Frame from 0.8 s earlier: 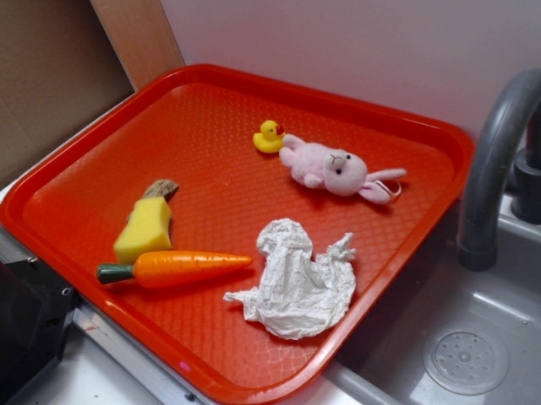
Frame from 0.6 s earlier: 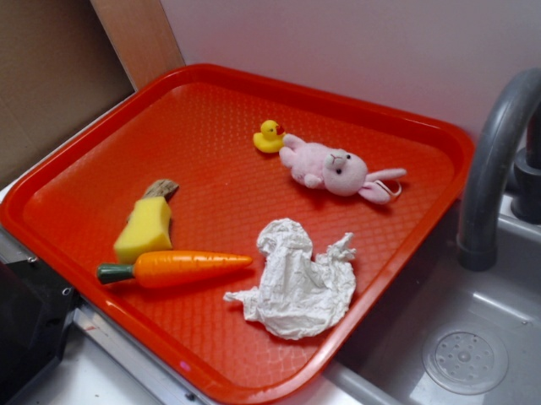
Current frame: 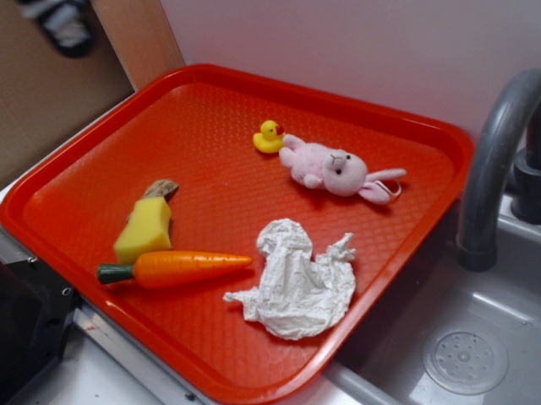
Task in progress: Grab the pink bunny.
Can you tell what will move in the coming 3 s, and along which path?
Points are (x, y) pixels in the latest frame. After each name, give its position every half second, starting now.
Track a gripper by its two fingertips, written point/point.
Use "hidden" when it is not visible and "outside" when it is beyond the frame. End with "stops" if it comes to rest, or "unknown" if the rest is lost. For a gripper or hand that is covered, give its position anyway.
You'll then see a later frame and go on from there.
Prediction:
pink plush bunny: (335, 170) (335, 170) (335, 170) (335, 169) (317, 154) (279, 122) (216, 68)
robot's right gripper: (75, 13)/(93, 44) (255, 59)/(246, 109) (327, 111)/(302, 158) (342, 164)/(312, 198) (333, 168)/(322, 197) (281, 116)/(299, 147) (167, 55)/(202, 75)

